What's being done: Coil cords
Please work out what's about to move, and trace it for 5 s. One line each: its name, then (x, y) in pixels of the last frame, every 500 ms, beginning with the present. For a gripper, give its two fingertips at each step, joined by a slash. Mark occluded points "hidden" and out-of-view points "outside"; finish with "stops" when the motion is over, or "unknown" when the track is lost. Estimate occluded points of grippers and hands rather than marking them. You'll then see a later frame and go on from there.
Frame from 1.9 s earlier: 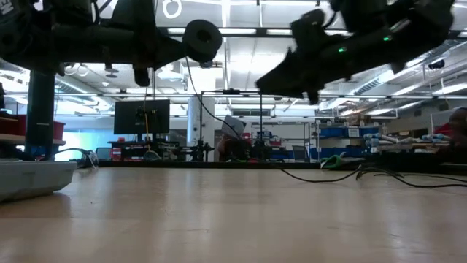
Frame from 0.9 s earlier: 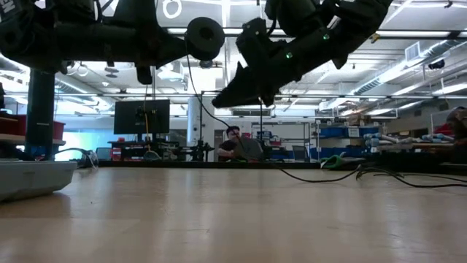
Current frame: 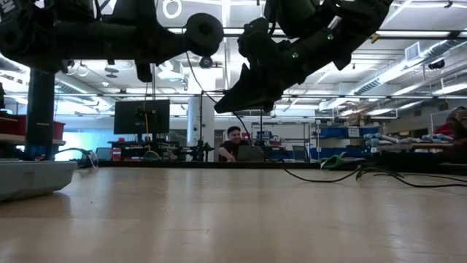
black spool: (204, 34) (207, 50) (204, 69) (201, 84) (201, 79) (200, 73) (198, 69) (196, 65) (197, 72) (201, 83) (206, 87)
thin black cord: (322, 175) (324, 172) (322, 168) (320, 164) (315, 168) (312, 173) (312, 173) (312, 173) (315, 169) (315, 164) (310, 164)
robot's left gripper: (195, 43)/(195, 43) (196, 57)/(196, 57) (193, 84)/(193, 84) (190, 90)/(190, 90) (189, 82)/(189, 82) (190, 77)/(190, 77) (188, 71)/(188, 71) (185, 71)/(185, 71) (187, 74)/(187, 74) (190, 91)/(190, 91) (196, 93)/(196, 93)
robot's right gripper: (217, 110)/(217, 110) (245, 116)/(245, 116) (231, 70)/(231, 70) (205, 65)/(205, 65) (190, 58)/(191, 59) (192, 91)/(193, 91) (205, 116)/(205, 117) (215, 123)/(215, 124) (238, 109)/(238, 109) (226, 68)/(226, 68) (208, 65)/(208, 65)

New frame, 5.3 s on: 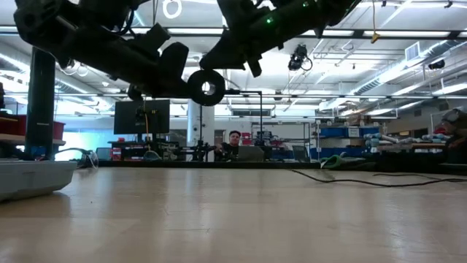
black spool: (207, 88) (205, 93) (188, 99) (187, 91) (187, 85) (189, 83) (192, 87) (195, 91) (192, 87) (189, 83) (187, 80)
thin black cord: (306, 169) (306, 175) (303, 175) (303, 175) (303, 175) (295, 170) (277, 160) (258, 149) (256, 153) (254, 156) (252, 159)
robot's left gripper: (196, 94)/(196, 94) (195, 102)/(195, 102) (177, 108)/(177, 108) (179, 103)/(179, 103) (181, 94)/(181, 94) (180, 94)/(180, 94) (182, 95)/(182, 95) (186, 102)/(186, 102) (191, 90)/(191, 90) (183, 89)/(183, 89) (180, 93)/(180, 93)
robot's right gripper: (201, 65)/(202, 66) (205, 63)/(206, 65) (240, 93)/(240, 93) (238, 128)/(241, 129) (229, 155)/(235, 152) (234, 158)/(234, 158) (239, 113)/(239, 113) (205, 65)/(205, 65) (188, 104)/(188, 104) (201, 128)/(203, 128) (229, 118)/(231, 120)

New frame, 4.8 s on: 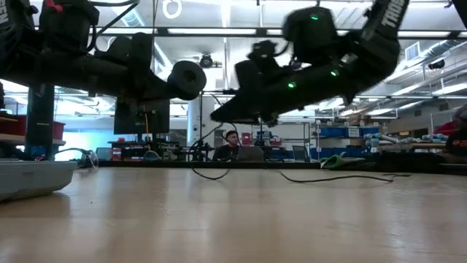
black spool: (187, 80) (187, 80) (188, 80) (187, 81) (188, 76) (190, 70) (192, 72) (192, 95) (195, 105) (200, 94) (201, 87)
thin black cord: (252, 159) (252, 159) (250, 153) (249, 152) (249, 152) (248, 152) (251, 151) (254, 142) (253, 134) (249, 134) (245, 144)
robot's left gripper: (180, 93)/(180, 93) (180, 93)/(180, 93) (180, 93)/(180, 93) (180, 93)/(180, 93) (179, 94)/(179, 94) (180, 91)/(180, 91) (187, 78)/(187, 78) (177, 112)/(177, 112) (186, 115)/(186, 115) (193, 98)/(193, 98) (194, 96)/(194, 96)
robot's right gripper: (213, 116)/(215, 117) (229, 121)/(234, 124) (226, 114)/(232, 120) (203, 106)/(206, 112) (201, 102)/(204, 108) (198, 113)/(198, 113) (213, 136)/(213, 136) (224, 103)/(224, 103) (211, 81)/(211, 81) (201, 62)/(202, 64) (182, 71)/(184, 73)

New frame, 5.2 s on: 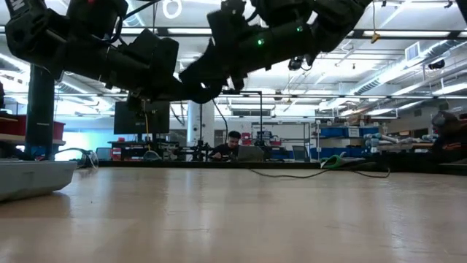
black spool: (202, 84) (203, 73) (203, 64) (201, 55) (200, 55) (200, 54) (197, 44) (193, 28) (192, 25) (193, 27) (195, 28)
thin black cord: (244, 148) (242, 147) (242, 147) (244, 143) (245, 143) (245, 143) (255, 141) (277, 135) (293, 125) (278, 146) (271, 156)
robot's left gripper: (194, 95)/(194, 95) (195, 88)/(195, 88) (197, 75)/(197, 75) (196, 68)/(196, 68) (195, 68)/(195, 68) (195, 68)/(195, 68) (193, 56)/(193, 56) (189, 41)/(189, 41) (189, 39)/(189, 39) (190, 42)/(190, 42) (191, 38)/(191, 38)
robot's right gripper: (182, 78)/(184, 80) (188, 92)/(190, 94) (203, 109)/(205, 111) (251, 161)/(252, 161) (251, 132)/(251, 132) (228, 126)/(233, 129) (239, 151)/(239, 151) (318, 172)/(318, 172) (340, 161)/(340, 161) (328, 134)/(331, 136) (265, 111)/(270, 112)

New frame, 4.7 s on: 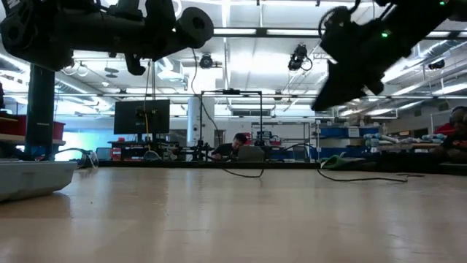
black spool: (194, 28) (196, 28) (198, 28) (198, 31) (198, 30) (198, 25) (199, 21) (200, 21) (200, 22) (202, 54) (200, 83)
thin black cord: (271, 154) (270, 157) (269, 159) (269, 160) (269, 160) (268, 159) (268, 158) (267, 157) (267, 156) (270, 149) (271, 143)
robot's left gripper: (191, 42)/(191, 42) (191, 37)/(191, 37) (192, 44)/(192, 44) (192, 46)/(192, 46) (192, 45)/(192, 45) (192, 41)/(192, 41) (195, 34)/(195, 34) (196, 32)/(196, 32) (196, 35)/(196, 35) (199, 62)/(199, 62) (192, 93)/(192, 93)
robot's right gripper: (312, 109)/(316, 110) (236, 108)/(238, 110) (235, 128)/(236, 134) (234, 130)/(237, 136) (224, 119)/(227, 129) (218, 118)/(220, 122) (218, 118)/(219, 121) (219, 124)/(221, 127) (218, 131)/(218, 131) (241, 126)/(241, 126) (233, 75)/(233, 75)

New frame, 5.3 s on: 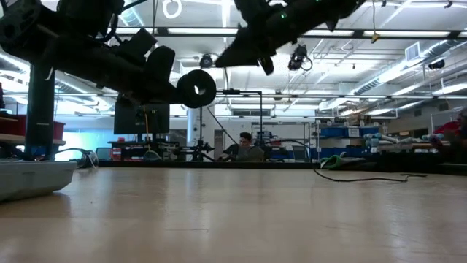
black spool: (196, 89) (200, 82) (200, 78) (196, 74) (187, 80) (181, 91) (197, 84) (221, 69) (241, 56) stops
thin black cord: (270, 142) (279, 148) (283, 151) (284, 153) (283, 155) (282, 157) (285, 157) (292, 158) (298, 159) stops
robot's left gripper: (187, 99)/(187, 99) (192, 93)/(192, 93) (195, 85)/(195, 85) (185, 88)/(185, 88) (183, 92)/(183, 92) (165, 108)/(165, 108) (200, 98)/(200, 98) (238, 77)/(238, 77) (238, 71)/(238, 71) stops
robot's right gripper: (217, 64)/(217, 64) (190, 75)/(190, 75) (194, 108)/(194, 108) (206, 119)/(206, 119) (211, 132)/(216, 136) (225, 129)/(228, 134) (263, 121)/(264, 123) (267, 136)/(269, 139) (262, 126)/(264, 130) (257, 115)/(258, 119) (256, 112)/(256, 116)

